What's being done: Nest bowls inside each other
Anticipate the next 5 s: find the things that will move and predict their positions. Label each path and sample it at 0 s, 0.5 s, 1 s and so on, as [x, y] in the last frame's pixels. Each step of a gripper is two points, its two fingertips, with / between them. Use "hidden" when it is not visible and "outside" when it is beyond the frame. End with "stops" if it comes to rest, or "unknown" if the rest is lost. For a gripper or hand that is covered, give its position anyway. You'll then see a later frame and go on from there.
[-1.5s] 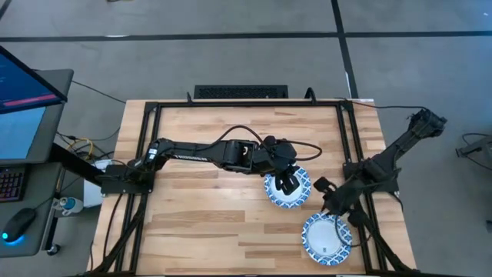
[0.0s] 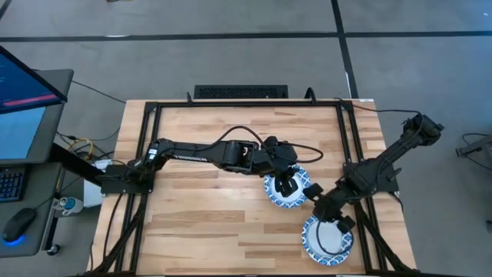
blue patterned paper bowl: [327, 239] [327, 239] [327, 239] [327, 239] [327, 239] [327, 239] [327, 239] [327, 239] [326, 237] [326, 238] [327, 228]
robot's right gripper: [320, 221]/[316, 217] [325, 224]/[321, 220] [317, 219]/[313, 214] [321, 222]/[317, 218] [315, 215]/[309, 203] [329, 224]/[319, 212] [324, 220]/[315, 207] [323, 222]/[314, 210] [322, 221]/[315, 209] [318, 221]/[314, 214] [324, 210]/[323, 209]

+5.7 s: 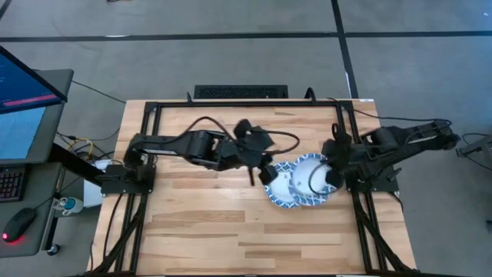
blue patterned paper bowl: [313, 179] [303, 183] [294, 186] [288, 188] stops
robot's left gripper: [275, 145]/[278, 151] [249, 139]/[253, 145] [246, 139]/[250, 145] [246, 140]/[249, 146] [258, 142]/[262, 148] [295, 144]/[297, 151] [286, 141]/[288, 147] [260, 123]/[262, 130] [198, 97]/[201, 104] [168, 98]/[169, 106] [152, 110]/[154, 116]
robot's right gripper: [321, 163]/[321, 163] [301, 161]/[301, 160] [294, 168]/[294, 167] [294, 173]/[295, 166] [300, 158]/[301, 150] [316, 144]/[315, 135] [321, 156]/[319, 148] [337, 159]/[335, 150] [323, 157]/[321, 148] [323, 152]/[321, 143] [323, 150]/[322, 141]

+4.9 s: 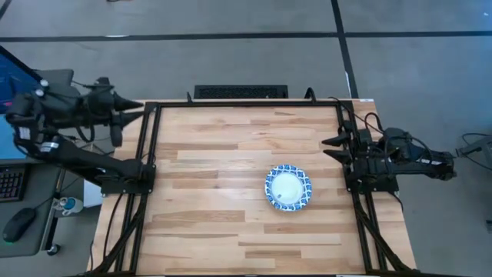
robot's left gripper: [147, 105]/[149, 112] [181, 128]/[182, 134] [190, 140]/[190, 145] [188, 145]/[189, 150] [192, 147]/[192, 152] [192, 147]/[192, 152] [193, 149]/[194, 153] stops
robot's right gripper: [323, 152]/[322, 142] [323, 148]/[322, 139] [317, 152]/[317, 143] [317, 158]/[315, 150] [315, 160]/[314, 152] [308, 164]/[307, 157] [307, 165]/[305, 158] [305, 167]/[304, 160] [306, 164]/[305, 158] [304, 163]/[303, 158] [303, 158]/[303, 157]

